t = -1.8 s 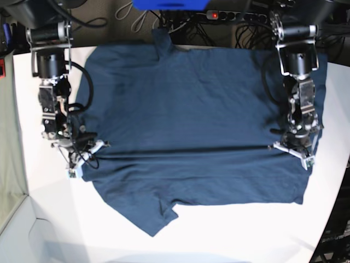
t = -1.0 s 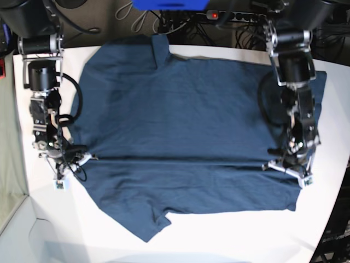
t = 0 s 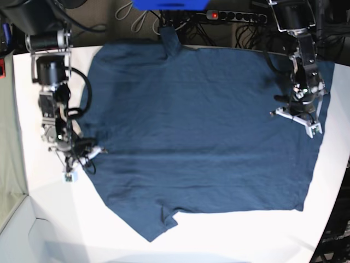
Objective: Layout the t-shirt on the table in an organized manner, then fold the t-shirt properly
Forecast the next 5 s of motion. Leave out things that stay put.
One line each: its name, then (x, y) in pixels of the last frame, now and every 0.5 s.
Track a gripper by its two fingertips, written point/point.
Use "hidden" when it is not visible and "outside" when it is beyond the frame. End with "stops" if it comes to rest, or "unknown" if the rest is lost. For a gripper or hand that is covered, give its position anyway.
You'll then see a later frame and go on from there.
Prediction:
blue t-shirt: (197, 132) (196, 132) (187, 135) (180, 137) stops
robot's left gripper: (294, 118)/(294, 118) (297, 123)/(297, 123) (294, 102)/(294, 102) (293, 93)/(292, 93) (294, 102)/(294, 102) (297, 106)/(297, 106) (300, 102)/(300, 102) (337, 74)/(323, 82) (320, 76)/(305, 79) (326, 73)/(312, 77) (322, 77)/(309, 82)
robot's right gripper: (89, 166)/(89, 166) (101, 145)/(101, 145) (86, 162)/(85, 162) (75, 180)/(75, 180) (93, 152)/(92, 152) (96, 122)/(96, 122) (97, 103)/(97, 104) (96, 92)/(84, 95) (97, 84)/(81, 87) (97, 81)/(82, 84) (98, 77)/(82, 81)

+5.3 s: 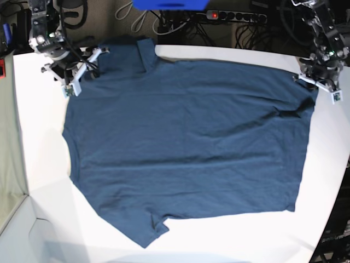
blue t-shirt: (182, 139) (182, 139) (182, 139) (182, 139) (182, 139) (182, 139) (181, 141) (181, 146) (181, 153) (182, 162) (182, 166)
robot's left gripper: (313, 83)/(304, 86) (304, 86)/(303, 86) (299, 92)/(298, 92) (301, 94)/(300, 94) (301, 94)/(300, 94) (307, 92)/(306, 92) (323, 105)/(322, 105) (327, 112)/(326, 112) (322, 117)/(321, 118) (322, 120)/(322, 120) (322, 135)/(321, 135)
robot's right gripper: (97, 78)/(82, 81) (98, 77)/(82, 81) (104, 73)/(89, 77) (101, 70)/(85, 74) (100, 68)/(85, 72) (93, 70)/(92, 70) (94, 85)/(93, 85) (92, 105)/(91, 106) (89, 121)/(88, 122) (87, 138)/(86, 138) (86, 153)/(85, 153)

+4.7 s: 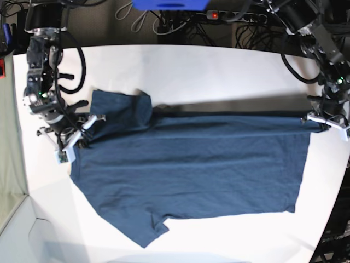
robot's left gripper: (323, 128)/(323, 129) (320, 142)/(319, 143) (315, 142)/(315, 143) (317, 151)/(316, 151) (326, 142)/(306, 152) (325, 124)/(303, 134) (322, 115)/(300, 126) (321, 114)/(302, 124) (314, 117)/(308, 121) (311, 123)/(310, 123) (311, 123)/(310, 123)
robot's right gripper: (87, 146)/(86, 147) (86, 155)/(85, 155) (92, 160)/(91, 160) (93, 163)/(93, 163) (101, 158)/(83, 161) (90, 139)/(71, 142) (90, 137)/(72, 140) (90, 137)/(72, 140) (90, 137)/(72, 140) (75, 136)/(57, 137) (77, 133)/(60, 133)

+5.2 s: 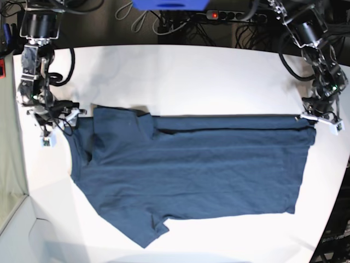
blue t-shirt: (183, 168) (181, 162) (180, 156) (178, 149) (175, 139) (174, 144) (175, 158) (175, 155) (176, 137) (180, 128) (180, 125)
robot's left gripper: (311, 123)/(310, 123) (311, 123)/(310, 123) (315, 124)/(314, 124) (322, 115)/(321, 115) (322, 108)/(321, 108) (327, 126)/(326, 126) (334, 154)/(333, 154) (333, 145)/(332, 145) (325, 109)/(324, 110) (319, 91)/(318, 91) (317, 84)/(316, 84)
robot's right gripper: (77, 129)/(61, 128) (70, 131)/(68, 131) (65, 123)/(63, 123) (59, 108)/(57, 108) (50, 104)/(48, 105) (40, 124)/(38, 125) (43, 147)/(41, 149) (43, 142)/(41, 144) (50, 102)/(48, 104) (69, 77)/(67, 79) (69, 74)/(67, 76)

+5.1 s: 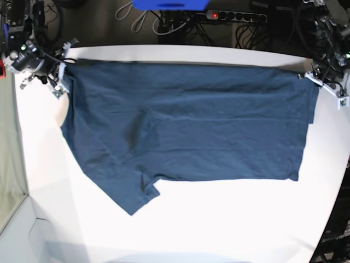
robot's left gripper: (317, 84)/(316, 84) (318, 82)/(317, 82) (314, 82)/(314, 82) (321, 82)/(309, 82) (343, 105)/(331, 108) (348, 157)/(327, 164) (322, 174)/(301, 179) (318, 170)/(298, 176) (317, 169)/(298, 174) (312, 168)/(293, 174) (302, 165)/(283, 169)
robot's right gripper: (64, 73)/(62, 75) (64, 71)/(62, 72) (68, 68)/(58, 75) (52, 78)/(39, 84) (54, 105)/(42, 111) (76, 161)/(63, 166) (96, 182)/(77, 187) (90, 177)/(71, 178) (92, 168)/(77, 168) (88, 168)/(86, 168) (88, 168)/(86, 168)

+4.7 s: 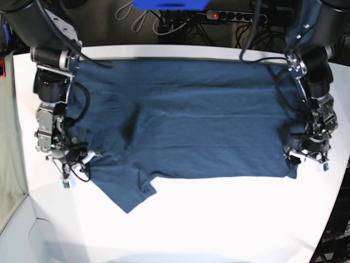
blue t-shirt: (179, 122) (179, 122) (179, 122) (179, 122) (178, 122) (180, 115) (183, 109) (185, 102) (182, 94) (182, 91) (180, 89)
robot's left gripper: (307, 162)/(290, 169) (303, 164)/(285, 169) (295, 165)/(295, 165) (295, 162)/(295, 163) (298, 168)/(297, 168) (301, 165)/(301, 166) (307, 159)/(307, 159) (319, 155)/(318, 155) (314, 137)/(313, 138) (319, 115)/(319, 115) (311, 98)/(310, 98)
robot's right gripper: (88, 168)/(86, 168) (88, 168)/(87, 168) (89, 168)/(87, 168) (92, 168)/(91, 168) (84, 171)/(83, 172) (76, 165)/(74, 165) (71, 153)/(70, 154) (65, 133)/(63, 134) (66, 110)/(64, 110) (67, 105)/(65, 106) (70, 104)/(68, 104)

